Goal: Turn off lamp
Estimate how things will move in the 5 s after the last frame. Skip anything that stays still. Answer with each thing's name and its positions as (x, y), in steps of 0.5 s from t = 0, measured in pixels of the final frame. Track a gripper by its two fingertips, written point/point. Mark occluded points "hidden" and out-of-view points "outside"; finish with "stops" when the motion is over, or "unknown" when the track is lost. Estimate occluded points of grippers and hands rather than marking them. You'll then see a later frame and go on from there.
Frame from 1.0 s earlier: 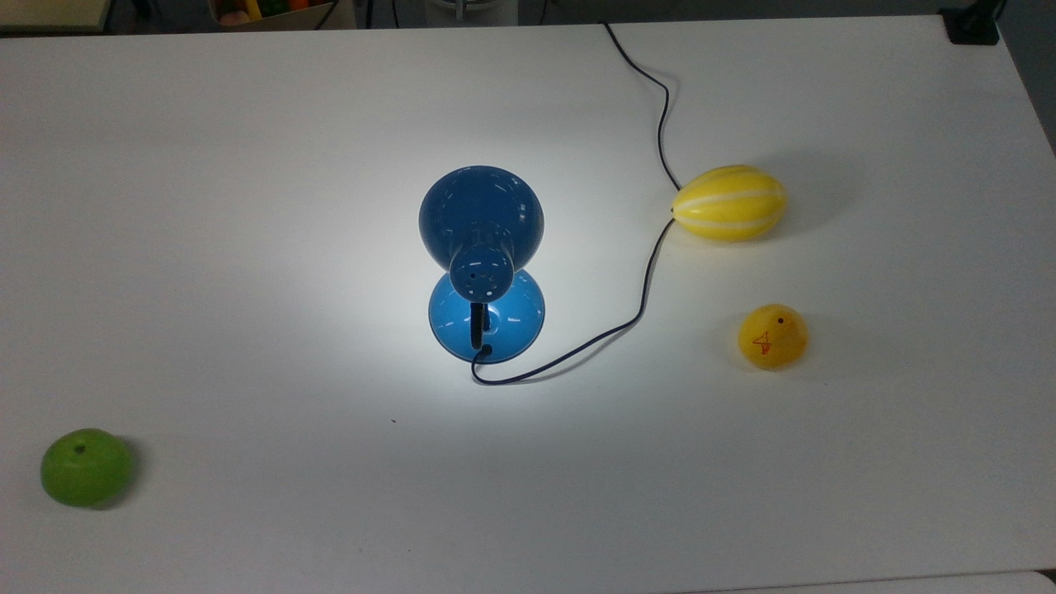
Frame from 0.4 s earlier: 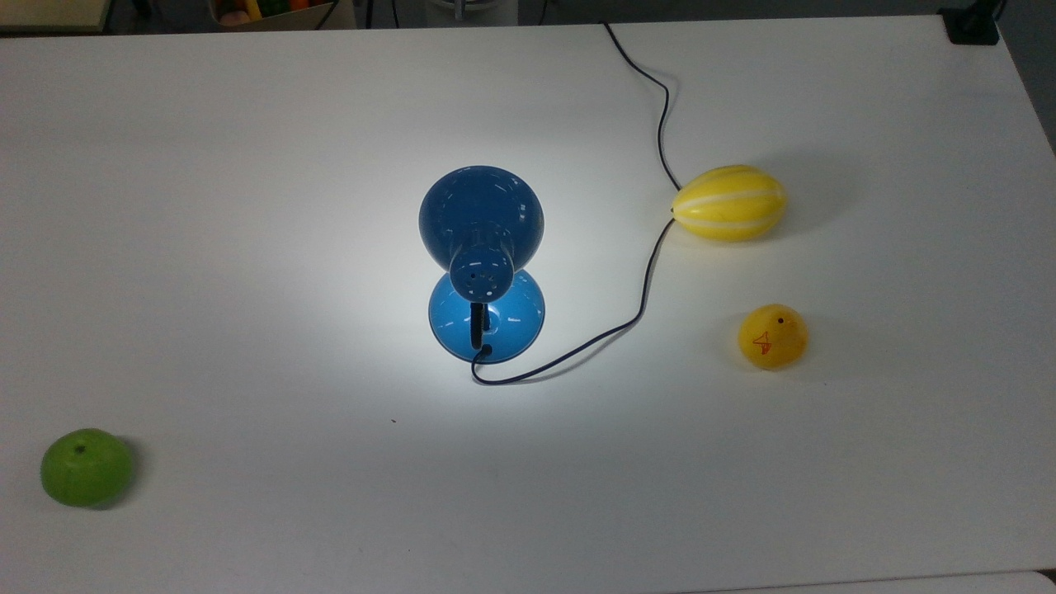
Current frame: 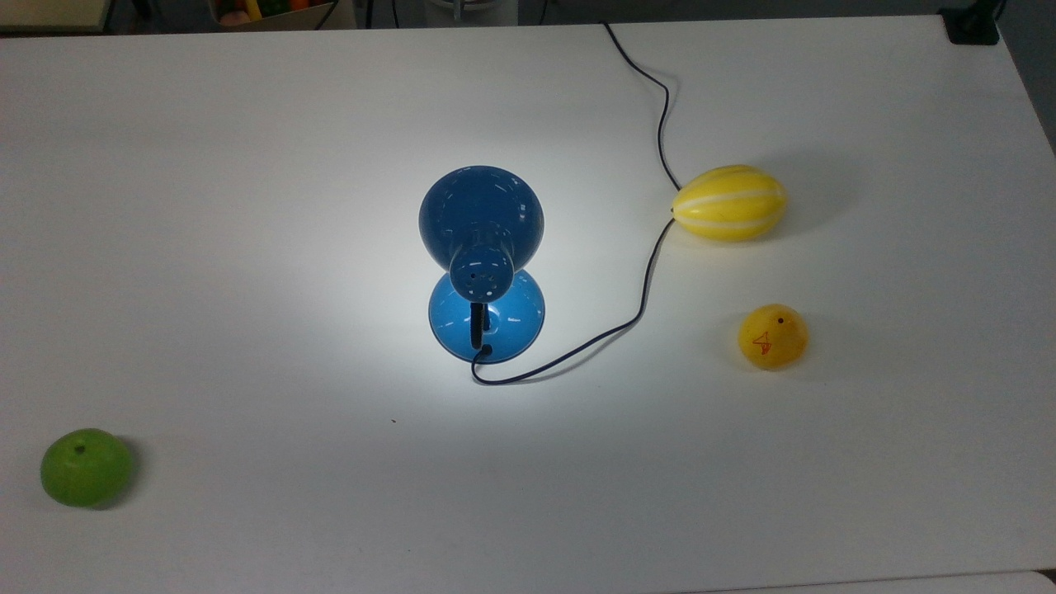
robot gripper: outside (408, 31)/(419, 33) (420, 48)/(428, 49) (451, 112)/(458, 114) (467, 165)/(473, 165) (475, 216)/(482, 216) (480, 260)/(486, 260) (480, 276)/(487, 276) (482, 281)/(488, 281) (482, 283)/(488, 283) (482, 269)/(488, 269)

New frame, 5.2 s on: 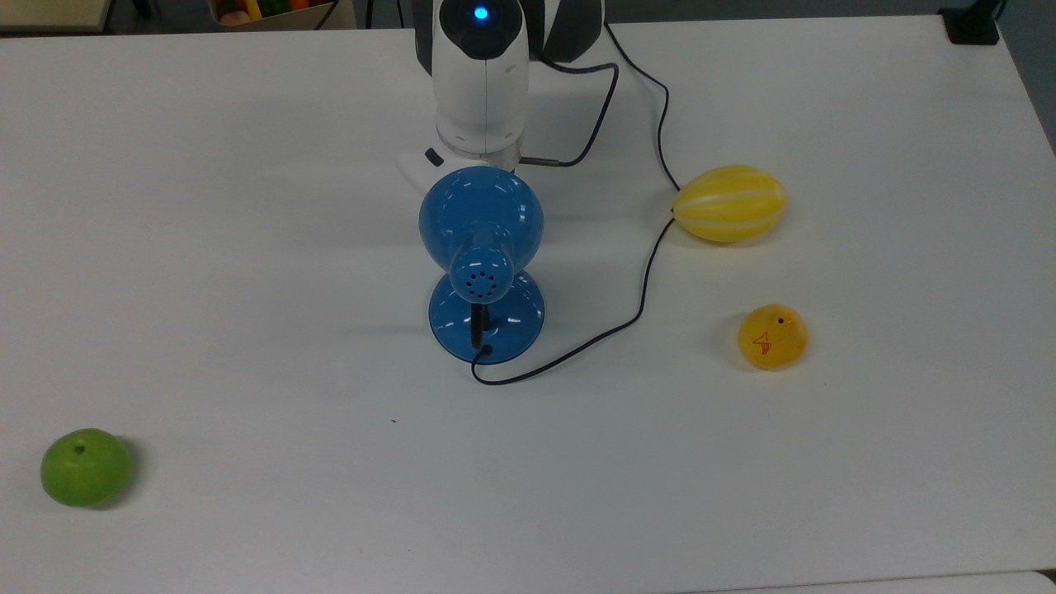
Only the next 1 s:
robot gripper: (482, 264)/(488, 264) (470, 182)/(477, 182) (441, 97)/(449, 99)

